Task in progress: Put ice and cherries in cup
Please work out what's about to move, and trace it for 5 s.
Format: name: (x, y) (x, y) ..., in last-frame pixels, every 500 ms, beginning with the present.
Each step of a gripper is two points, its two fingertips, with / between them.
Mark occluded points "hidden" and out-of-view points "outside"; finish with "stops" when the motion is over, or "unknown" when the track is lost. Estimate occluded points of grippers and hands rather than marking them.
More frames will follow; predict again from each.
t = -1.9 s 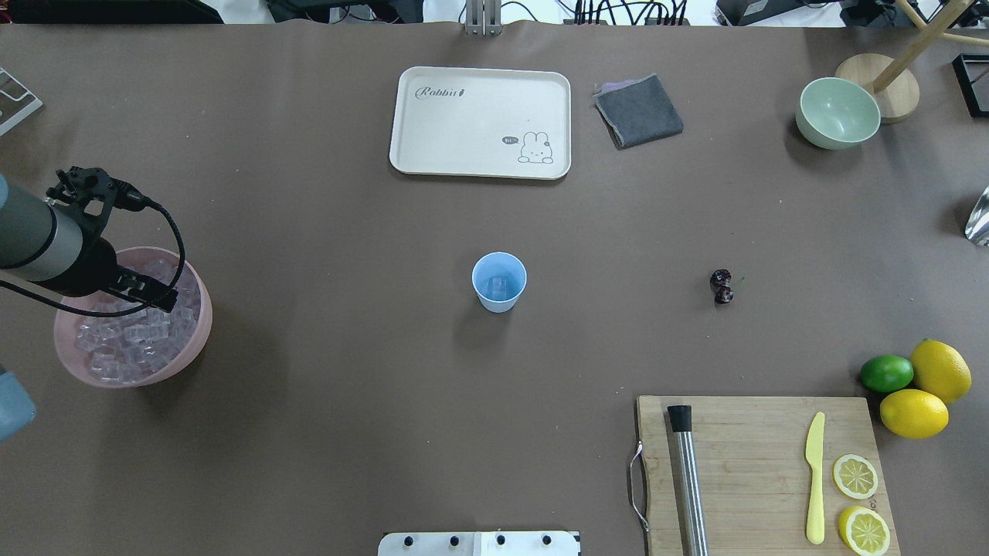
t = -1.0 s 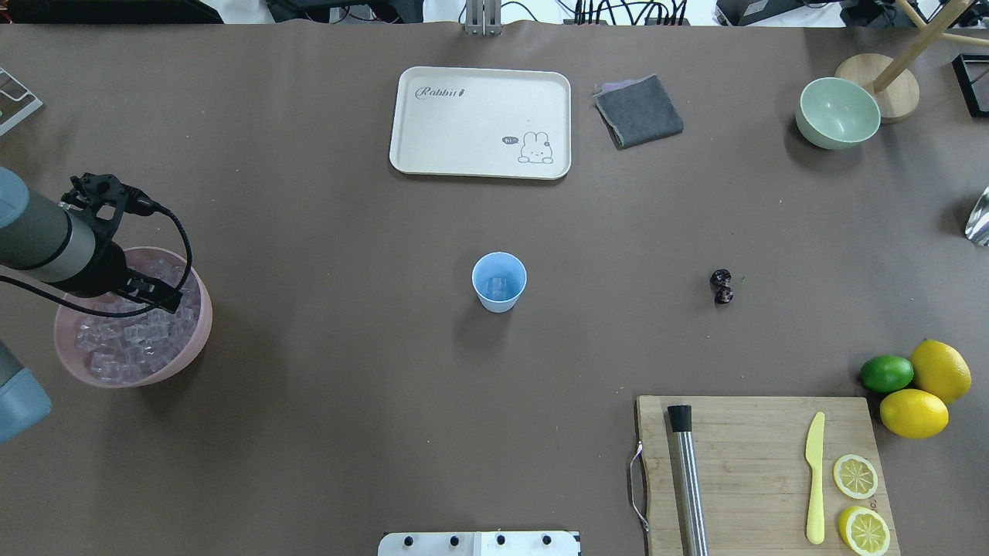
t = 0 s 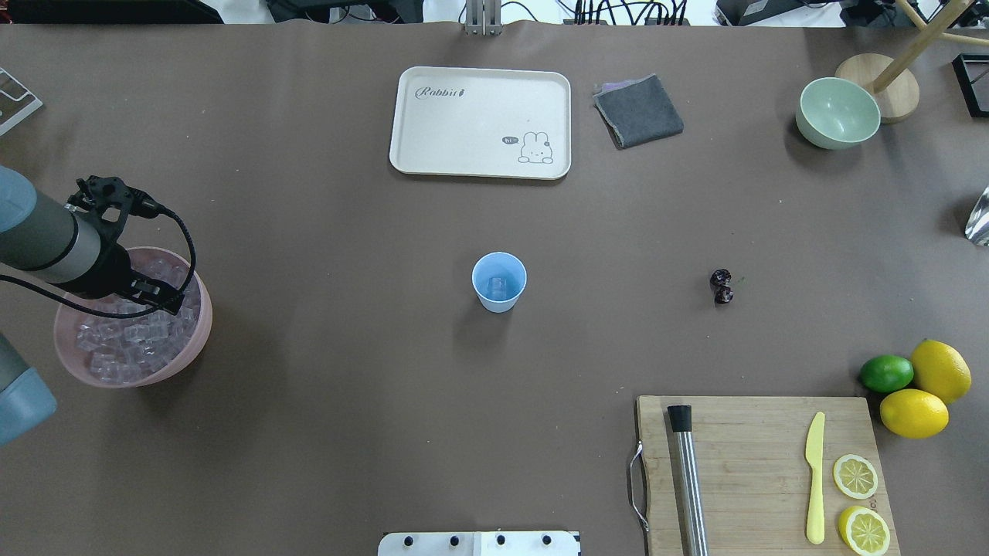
robot's left gripper: (130, 292)/(177, 308) (130, 294)/(174, 309) (137, 298)/(167, 308) (142, 301)/(165, 309) (150, 304)/(160, 307) (142, 302)/(166, 310) (120, 295)/(175, 313) stops

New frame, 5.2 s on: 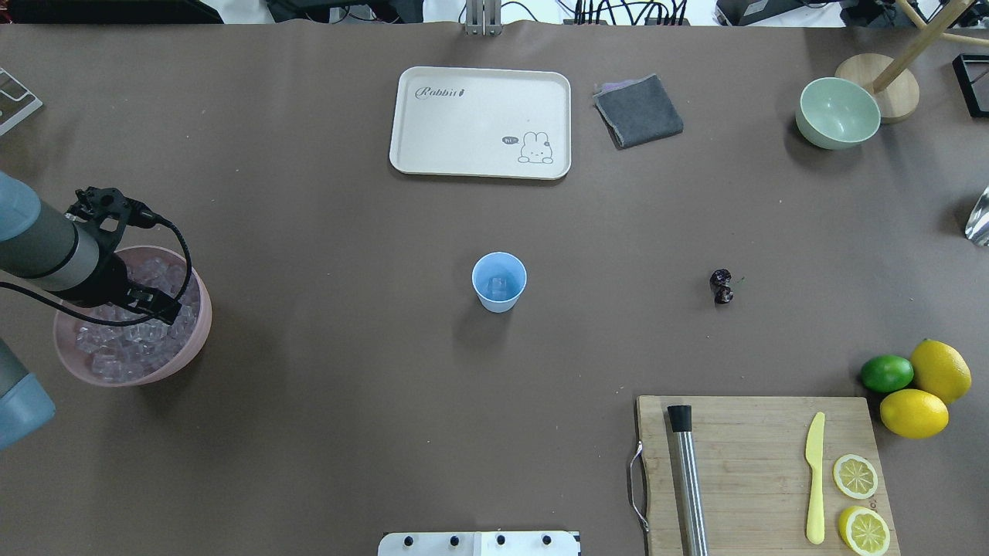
clear ice cube: (173, 317) (165, 314) (156, 312) (144, 312) (163, 292) (292, 239) (416, 250) (491, 269) (514, 279) (509, 285) (497, 287)
robot's left gripper: (118, 300)/(173, 318) (134, 307)/(162, 317) (138, 310)/(153, 315) (117, 314)/(132, 319) (144, 279)/(159, 284) (298, 231)/(314, 233) (414, 263)/(430, 265) (472, 266)/(487, 269) (486, 275)/(503, 278) (475, 272)/(529, 280) (396, 203)/(459, 208)

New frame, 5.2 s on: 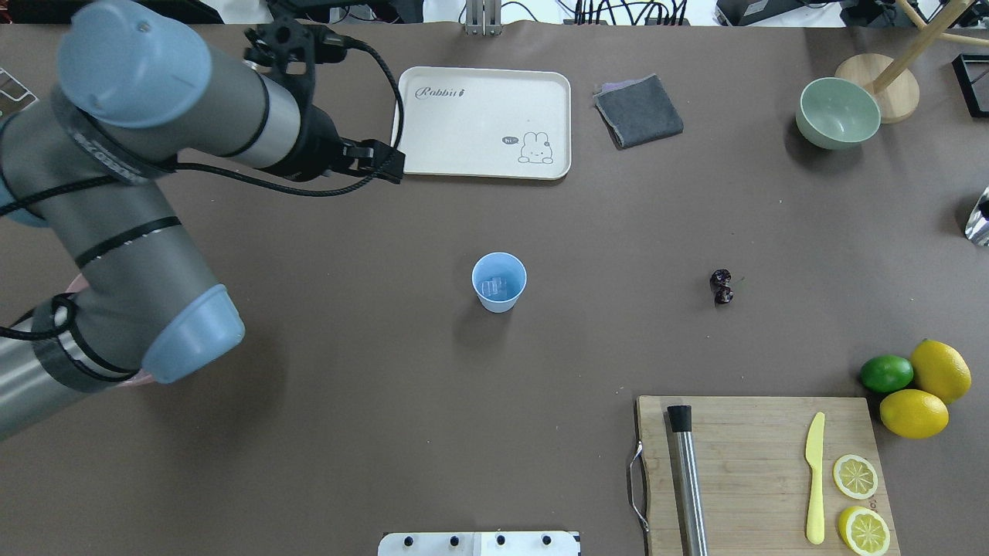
pair of dark cherries: (722, 287) (722, 287) (722, 287) (722, 287) (722, 287) (722, 287) (722, 287) (720, 289) (725, 290) (713, 277) (661, 246)
robot's left gripper: (331, 167)/(394, 174) (247, 131)/(310, 142) (232, 119)/(295, 133) stops
robot's right gripper: (987, 212)/outside (844, 224)/(904, 214) (761, 245)/(818, 240) (729, 271)/(784, 266) (710, 287)/(765, 283) (709, 290)/(762, 286) (710, 288)/(759, 285) (721, 284)/(743, 283) (729, 283)/(731, 282) (723, 270)/(725, 269) (657, 235)/(659, 235)

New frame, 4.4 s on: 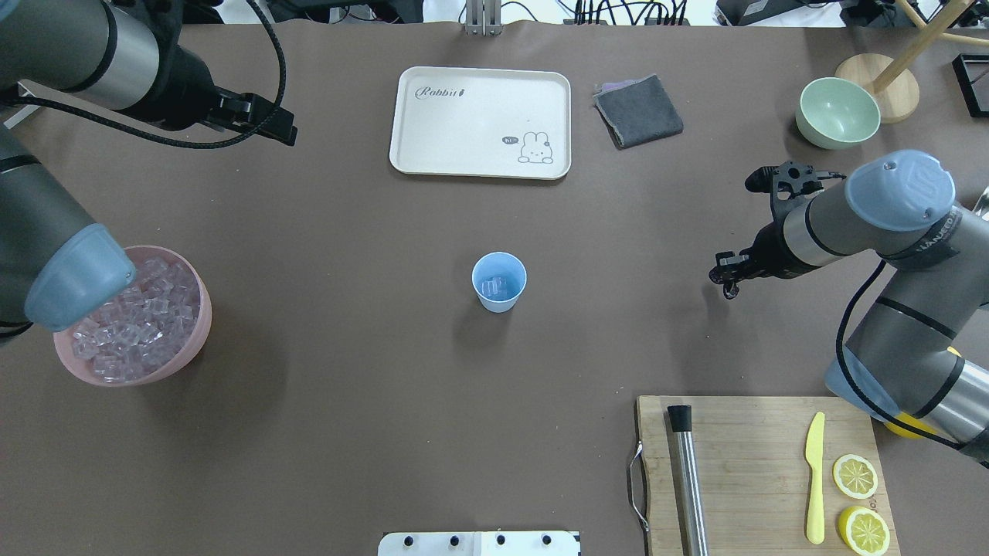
pair of dark cherries: (723, 284) (673, 249) (606, 246) (538, 246) (502, 253) (504, 274) (504, 283) stops
robot's left gripper: (227, 123)/(291, 136) (226, 123)/(291, 136) (228, 124)/(291, 137) (229, 124)/(292, 138) (231, 127)/(294, 141) (235, 131)/(297, 144) (238, 131)/(300, 143) (234, 128)/(297, 140) (189, 100)/(255, 111) (87, 81)/(156, 89) outside
robot's right gripper: (725, 273)/(727, 273) (681, 242)/(682, 242) (557, 227)/(559, 227) (496, 241)/(498, 241) (499, 242)/(501, 242) (499, 265)/(501, 265) (500, 271)/(509, 272) (486, 246)/(542, 256) (603, 173)/(665, 193) (760, 183)/(819, 188) (951, 199)/outside

